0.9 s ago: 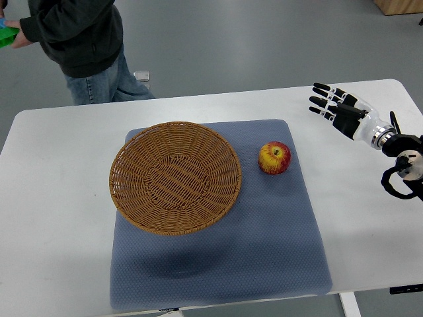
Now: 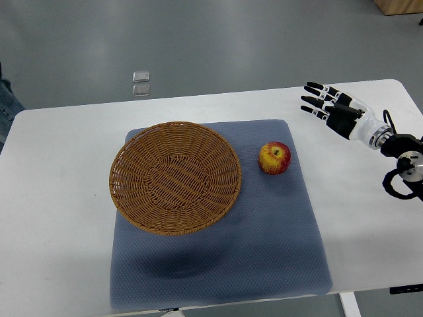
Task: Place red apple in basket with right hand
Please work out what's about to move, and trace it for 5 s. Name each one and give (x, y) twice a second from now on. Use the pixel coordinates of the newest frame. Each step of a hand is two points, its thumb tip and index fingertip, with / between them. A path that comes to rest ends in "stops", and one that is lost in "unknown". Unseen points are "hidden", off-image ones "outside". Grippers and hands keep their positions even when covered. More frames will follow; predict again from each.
red apple: (274, 158) (274, 158) (274, 158) (274, 158) (274, 158) (274, 158) (274, 158) (274, 158) (276, 157) (270, 140) (229, 120)
black and white robot hand: (325, 108)/(307, 83) (329, 108)/(313, 83) (327, 113)/(309, 87) (287, 131)/(281, 107) (271, 151)/(264, 126) (270, 161)/(261, 136) (266, 167)/(256, 141) (266, 171)/(256, 146) (266, 170)/(258, 148) (258, 149)/(251, 130) (219, 133)/(208, 112)

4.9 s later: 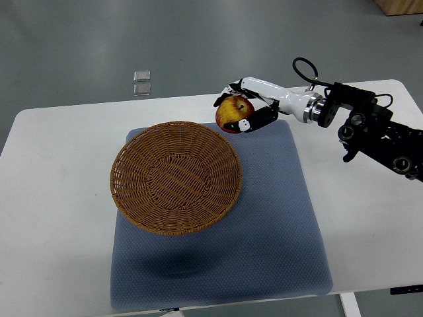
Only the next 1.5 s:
red apple: (235, 114) (205, 144) (183, 167) (188, 165)
black and white robot hand: (224, 126)/(214, 106) (197, 161)/(182, 140) (181, 182)/(162, 159) (201, 151)/(184, 124)

